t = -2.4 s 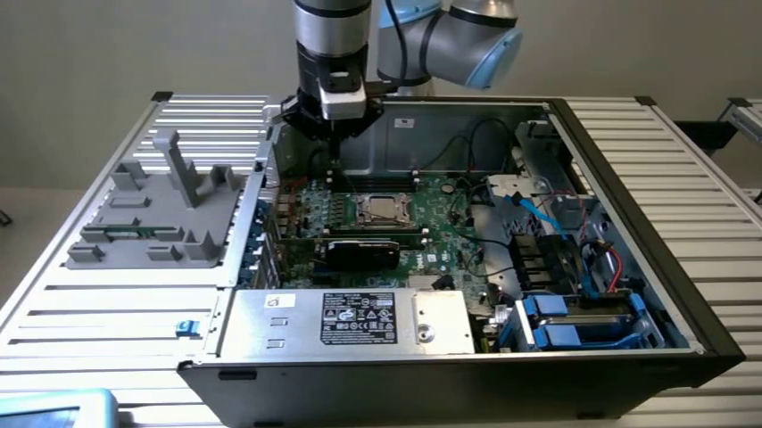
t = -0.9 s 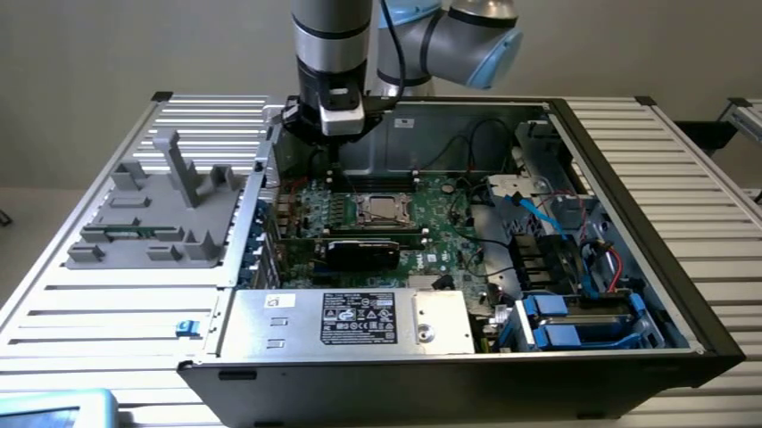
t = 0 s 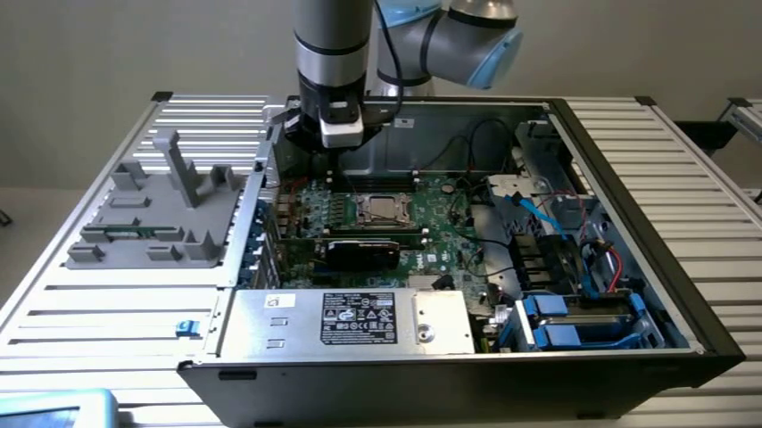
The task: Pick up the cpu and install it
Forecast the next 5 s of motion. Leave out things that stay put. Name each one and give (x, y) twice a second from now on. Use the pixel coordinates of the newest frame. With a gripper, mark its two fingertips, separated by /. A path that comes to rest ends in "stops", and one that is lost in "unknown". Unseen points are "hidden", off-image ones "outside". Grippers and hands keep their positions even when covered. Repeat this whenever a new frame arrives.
metal CPU socket lever: (346, 180) (346, 180) (346, 180) (346, 180) (346, 180) (348, 179) (351, 178) (355, 177) (360, 176) (364, 175) (367, 175)
gripper: (332, 166)/(333, 166) (331, 170)/(332, 170) (330, 170)/(331, 170) (330, 168)/(331, 168) (330, 168)/(331, 168) (331, 167)/(332, 167) (334, 166)/(335, 166) (339, 164)/(339, 164) (345, 163)/(346, 163) (351, 163)/(352, 163) (355, 163)/(356, 163)

